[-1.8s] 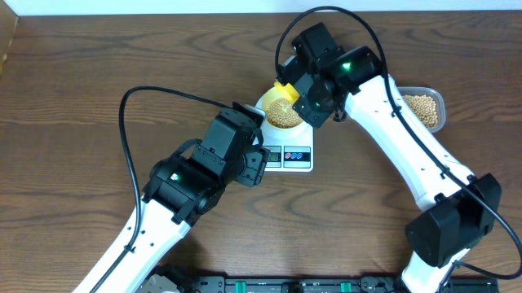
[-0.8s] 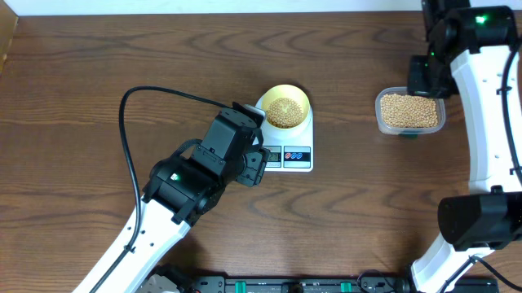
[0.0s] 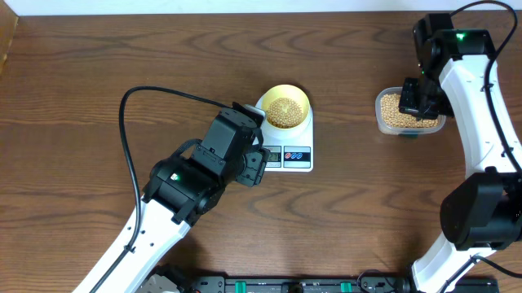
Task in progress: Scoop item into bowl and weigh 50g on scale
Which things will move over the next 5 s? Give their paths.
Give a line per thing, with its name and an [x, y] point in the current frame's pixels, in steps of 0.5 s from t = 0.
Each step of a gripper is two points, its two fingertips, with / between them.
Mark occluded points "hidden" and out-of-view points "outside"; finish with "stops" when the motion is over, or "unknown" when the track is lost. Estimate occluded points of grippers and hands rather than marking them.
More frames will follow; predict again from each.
yellow measuring scoop: hidden hidden hidden [412, 118] [407, 119] [407, 120] [403, 119] [406, 115] [411, 111] [414, 103] [413, 95]
robot's right gripper: [421, 116]/[421, 116] [423, 123]/[423, 123] [423, 124]/[423, 124] [410, 130]/[410, 130] [400, 131]/[400, 131] [400, 133]/[400, 133] [397, 133]/[397, 133] [410, 134]/[410, 134] [418, 132]/[418, 132] [422, 125]/[422, 125] [419, 115]/[419, 115]

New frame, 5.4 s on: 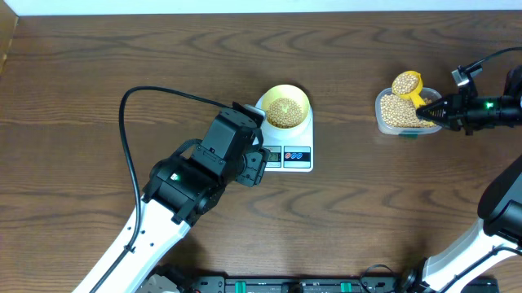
yellow measuring scoop: [411, 90] [408, 74] [350, 69] [312, 76] [305, 86] [297, 96] [293, 101] [295, 106] [296, 104] [297, 99] [296, 99]
robot's right gripper: [418, 113]/[418, 113] [413, 98]/[413, 98] [359, 95]/[359, 95] [327, 101]/[327, 101] [315, 115]/[315, 115] [309, 127]/[309, 127] [310, 120]/[310, 120] [312, 125]/[312, 125] [315, 125]/[315, 125] [314, 115]/[314, 115] [313, 119]/[313, 119]

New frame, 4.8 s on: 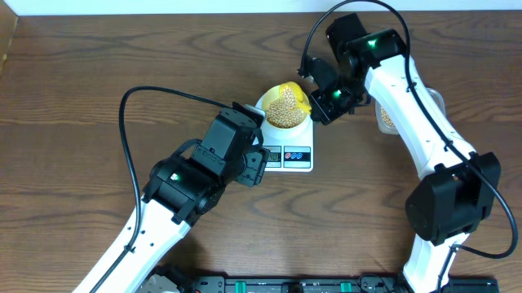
yellow measuring scoop: [297, 98] [295, 100] [294, 102] [293, 102] [292, 102] [293, 101] [293, 98] [308, 90] [344, 72] [407, 63] [417, 67]
robot's right gripper: [314, 118]/[314, 118] [312, 120]/[312, 120] [313, 120]/[313, 120] [313, 120]/[313, 120] [314, 121]/[314, 121] [313, 120]/[313, 120] [318, 115]/[318, 115] [316, 114]/[316, 114] [361, 94]/[361, 94] [418, 91]/[418, 91] [438, 88]/[438, 88]

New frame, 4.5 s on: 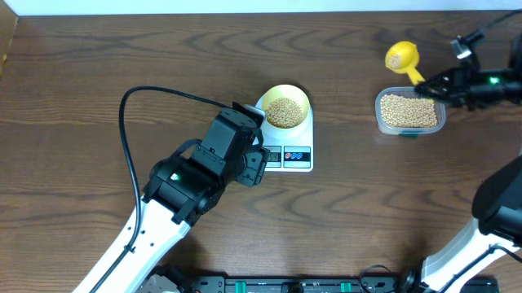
yellow measuring scoop: [407, 63] [417, 67] [426, 70] [430, 83] [424, 92] [418, 97] [415, 103] [418, 103] hidden hidden hidden
robot's right gripper: [418, 91]/[418, 91] [438, 88]/[438, 88] [437, 96]/[437, 96] [443, 113]/[443, 113] [429, 111]/[429, 111] [436, 120]/[436, 120] [424, 121]/[424, 121] [423, 120]/[423, 120] [420, 117]/[420, 117] [423, 109]/[423, 109] [361, 84]/[361, 84]

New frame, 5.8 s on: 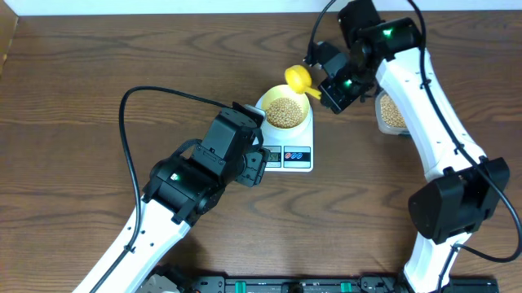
yellow measuring scoop: [303, 83] [297, 103] [294, 94] [291, 98] [291, 102] [290, 105] [289, 108] stops
robot's right gripper: [324, 103]/[324, 103] [320, 118]/[320, 118] [318, 110]/[318, 110] [315, 113]/[315, 113] [316, 115]/[316, 115] [317, 119]/[317, 119] [315, 122]/[315, 122] [311, 125]/[311, 125] stops

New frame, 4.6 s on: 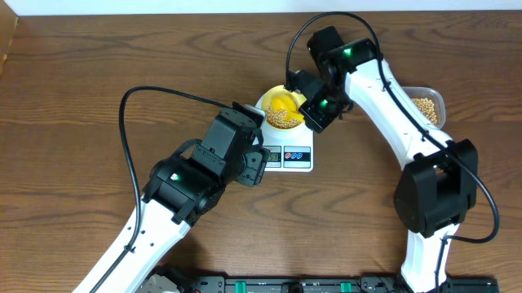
yellow measuring scoop: [287, 109] [287, 109] [288, 108] [302, 99] [325, 84] [376, 87] [418, 91] [425, 90] [422, 93] [421, 100] [418, 101]
robot's right gripper: [309, 125]/[309, 125] [309, 122]/[309, 122] [309, 124]/[309, 124] [310, 121]/[310, 121] [337, 106]/[337, 106] [401, 104]/[401, 104] [432, 118]/[432, 118] [436, 110]/[436, 110] [430, 113]/[430, 113] [432, 120]/[432, 120] [427, 120]/[427, 120]

